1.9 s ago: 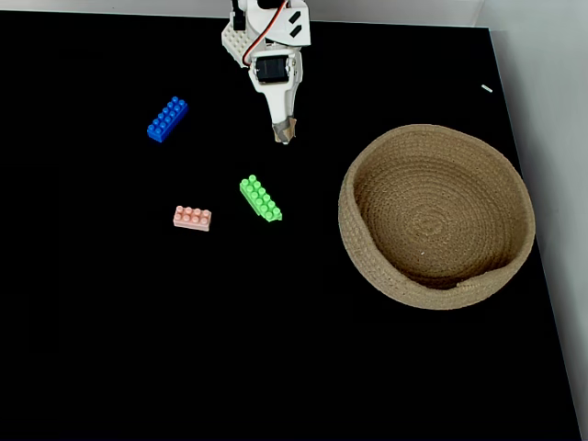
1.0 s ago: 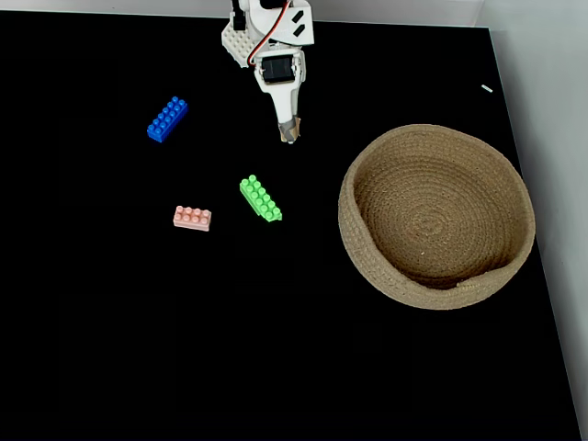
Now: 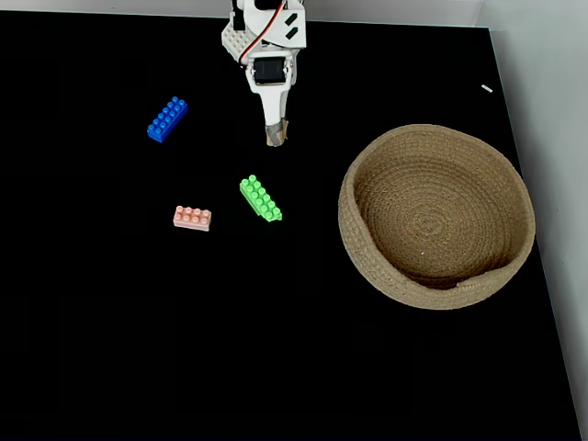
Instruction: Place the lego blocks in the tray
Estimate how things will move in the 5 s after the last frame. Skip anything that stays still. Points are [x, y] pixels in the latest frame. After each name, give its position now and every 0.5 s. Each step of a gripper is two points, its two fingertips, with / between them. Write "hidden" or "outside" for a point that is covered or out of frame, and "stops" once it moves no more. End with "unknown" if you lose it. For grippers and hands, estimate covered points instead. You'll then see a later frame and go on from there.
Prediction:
green lego block: [261, 198] [261, 198] [261, 198] [261, 198] [262, 203] [309, 179] [415, 177] [434, 247] stops
white robot gripper: [276, 145]/[278, 140] [256, 157]/[282, 143] [239, 176]/[282, 156] [228, 198]/[276, 176] [247, 212]/[270, 193] [302, 190]/[313, 173] [393, 173]/[396, 158] [304, 191]/[335, 164] [189, 207]/[235, 177] [165, 224]/[208, 189] [180, 224]/[202, 200]

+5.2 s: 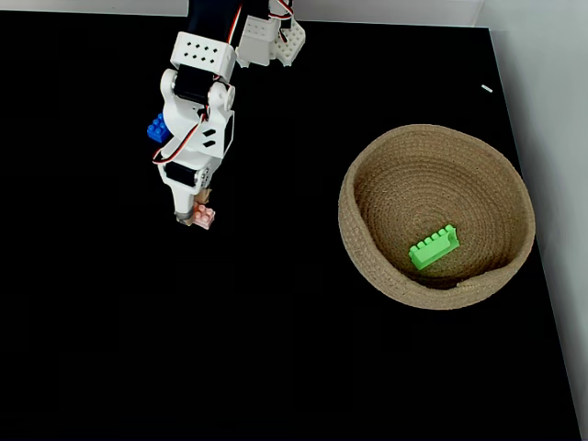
pink lego block: [197, 213] [212, 193] [337, 128] [364, 170] [391, 212] stops
white robot gripper: [186, 224]/[200, 204] [203, 202]/[217, 184] [325, 136]/[342, 118] [317, 158]/[340, 136] [309, 179]/[339, 155] [238, 176]/[239, 148] [165, 131]/[158, 112] [162, 131]/[143, 104] [158, 140]/[141, 107] [168, 145]/[147, 111] [182, 146]/[159, 113]

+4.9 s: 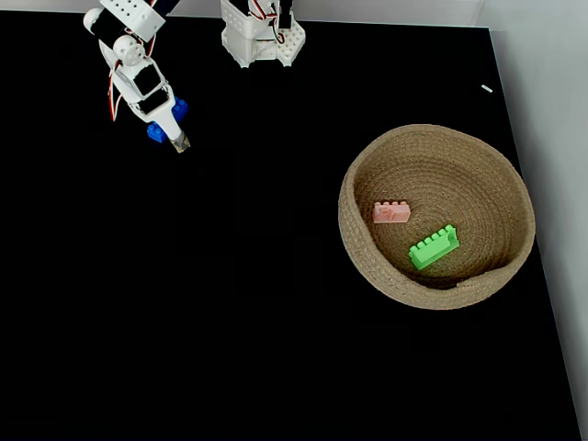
pink lego block: [391, 212] [391, 212] [391, 212] [391, 212] [391, 212] [405, 231] [410, 239] stops
blue lego block: [167, 119] [169, 120] [205, 126] [299, 132] [392, 138] [381, 190] [377, 211] stops
white robot gripper: [184, 150]/[158, 112] [175, 132]/[165, 117] [208, 142]/[209, 127] [304, 146]/[296, 128] [401, 150]/[383, 130] [363, 153]/[348, 132] [318, 152]/[307, 134] [267, 147]/[263, 137] [247, 141]/[245, 138] [248, 141]/[246, 139] [251, 141]/[250, 138]

